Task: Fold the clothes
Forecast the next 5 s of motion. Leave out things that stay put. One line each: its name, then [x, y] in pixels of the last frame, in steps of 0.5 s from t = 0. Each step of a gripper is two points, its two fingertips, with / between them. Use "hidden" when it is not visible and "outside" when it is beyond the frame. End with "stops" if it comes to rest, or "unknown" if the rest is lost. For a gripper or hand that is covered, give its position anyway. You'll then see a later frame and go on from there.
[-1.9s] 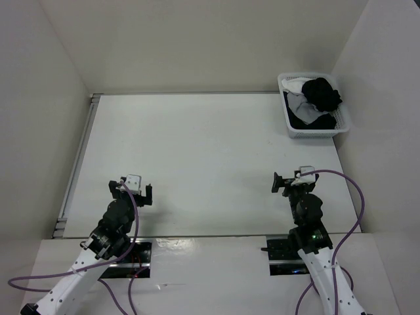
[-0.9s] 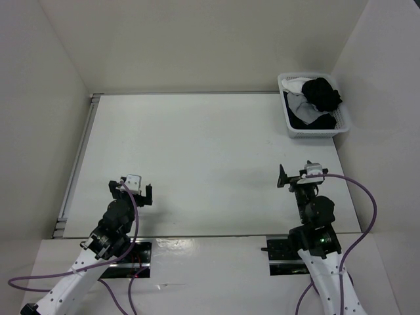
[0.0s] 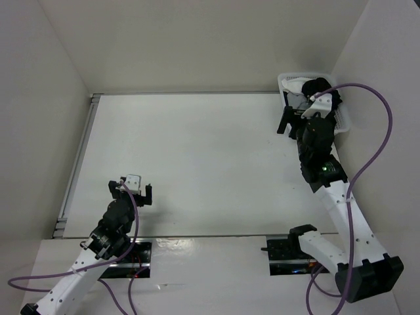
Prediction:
robot's left gripper: [127, 180]/[149, 183] [127, 180]/[149, 183] [128, 174]/[151, 182] [126, 151]/[145, 163] [121, 81]/[139, 100] [126, 99]/[139, 118] [119, 95]/[144, 99] [107, 117]/[132, 119] [119, 120]/[141, 124] [112, 131]/[133, 135] [108, 134]/[129, 137]
robot's right gripper: [285, 115]/[311, 118] [287, 120]/[313, 124] [286, 118]/[310, 121] [286, 88]/[312, 92] [291, 85]/[315, 90] [295, 97]/[320, 99] [297, 118]/[319, 119] [292, 115]/[314, 114] [315, 101]/[332, 102] [312, 99]/[328, 100] [312, 101]/[321, 101]

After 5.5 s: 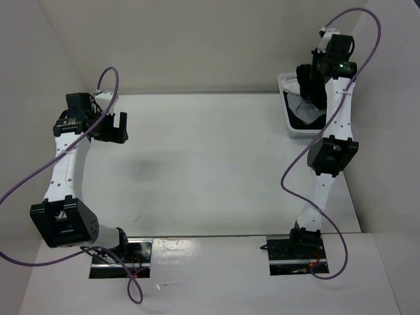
black tank top: [314, 86] [240, 110] [199, 155] [194, 151] [191, 145] [186, 140] [171, 137] [159, 139] [151, 146] [146, 151] [157, 142]
robot's left gripper: [105, 133]/[127, 137] [108, 134]/[130, 138] [121, 146]/[140, 151] [160, 159]/[173, 166] [175, 168]/[180, 171] [165, 100]/[165, 100] [167, 105]/[167, 105] [122, 86]/[122, 86] [114, 113]/[114, 113] [108, 147]/[108, 147] [106, 148]/[106, 148]
robot's right gripper: [312, 72]/[312, 72] [243, 73]/[248, 70] [244, 143]/[259, 134] [227, 151]/[240, 140] [232, 149]/[246, 138] [233, 149]/[247, 138] [229, 147]/[243, 137] [209, 150]/[221, 141] [183, 155]/[194, 145] [172, 158]/[183, 148] [176, 158]/[176, 158]

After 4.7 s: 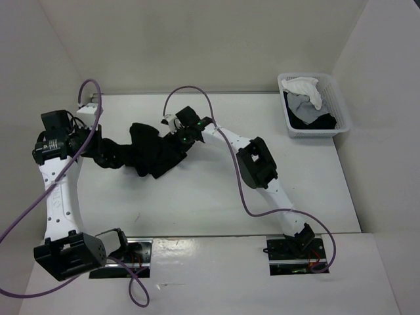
black tank top: [146, 151] [173, 129] [197, 116] [174, 148] [168, 154] [168, 154] [167, 154] [173, 151] [181, 146] [190, 132] [194, 126]
robot's left gripper: [107, 148]/[107, 148] [109, 140]/[109, 140] [130, 120]/[130, 120] [133, 154]/[133, 154] [122, 155]/[122, 155] [120, 156]/[120, 156] [120, 159]/[120, 159] [120, 161]/[120, 161] [124, 155]/[124, 155] [121, 136]/[121, 136] [122, 148]/[128, 148]
robot's right gripper: [169, 160]/[179, 151] [189, 149]/[189, 149] [213, 75]/[217, 72] [201, 157]/[208, 144] [206, 159]/[213, 146] [202, 169]/[208, 156] [197, 168]/[202, 155] [199, 160]/[199, 160] [231, 104]/[231, 104] [242, 96]/[242, 96] [250, 103]/[250, 103]

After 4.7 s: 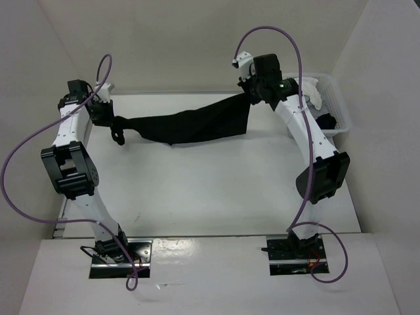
black tank top: [194, 124] [194, 128] [195, 132] [195, 133] [188, 129] [182, 124] [196, 94] [203, 117] [203, 116] [204, 112] [207, 137]
robot's left gripper: [117, 125]/[118, 125] [125, 153]/[128, 153] [122, 151]/[127, 151] [130, 154]/[131, 154] [124, 137]/[124, 137] [105, 97]/[105, 97] [81, 83]/[81, 83] [92, 89]/[92, 89] [103, 88]/[103, 88] [104, 92]/[104, 92] [103, 111]/[103, 111]
robot's right gripper: [249, 95]/[249, 95] [249, 104]/[249, 104] [248, 107]/[248, 107] [248, 108]/[248, 108] [248, 109]/[248, 109] [254, 93]/[254, 93] [295, 52]/[295, 52] [276, 63]/[276, 63] [269, 64]/[269, 64] [273, 66]/[273, 66] [277, 76]/[277, 76]

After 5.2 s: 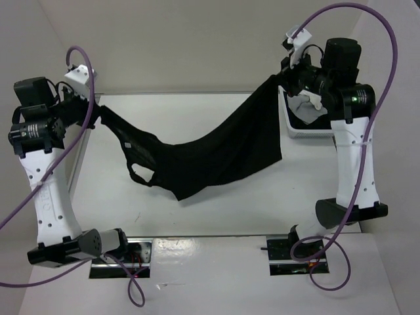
robot's left gripper: [104, 110]/[104, 110] [133, 119]/[134, 120] [122, 124]/[139, 127] [127, 169]/[140, 172] [134, 170]/[143, 172] [135, 151]/[135, 151] [132, 150]/[133, 150] [125, 127]/[125, 127] [129, 123]/[129, 123] [132, 118]/[132, 118] [139, 120]/[139, 120]
robot's right gripper: [274, 77]/[274, 77] [256, 96]/[256, 96] [249, 100]/[263, 95] [246, 124]/[261, 115] [246, 126]/[261, 117] [246, 131]/[260, 122] [243, 166]/[254, 154] [246, 175]/[256, 162] [247, 179]/[255, 168] [248, 180]/[251, 177] [239, 183]/[239, 183]

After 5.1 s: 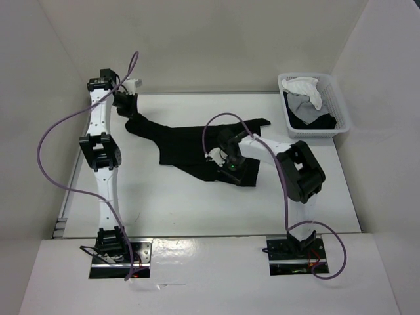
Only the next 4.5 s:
black tank top: [203, 149] [201, 155] [199, 160] [197, 165] [197, 165] [197, 165] [197, 165] [198, 165] [197, 166] [187, 166]
robot's left gripper: [140, 120]/[140, 120] [150, 122]/[151, 122] [130, 106]/[146, 108] [136, 156]/[152, 161] [149, 167]/[164, 171] [154, 163]/[168, 168] [156, 164]/[164, 166] [158, 164]/[160, 164] [155, 149]/[156, 149] [154, 134]/[156, 135]
robot's right gripper: [237, 185]/[237, 185] [202, 198]/[202, 198] [187, 197]/[189, 186] [242, 141]/[253, 134] [236, 152]/[247, 143] [238, 152]/[248, 143] [235, 159]/[244, 148] [241, 160]/[241, 159] [242, 162]/[242, 162] [226, 184]/[226, 184]

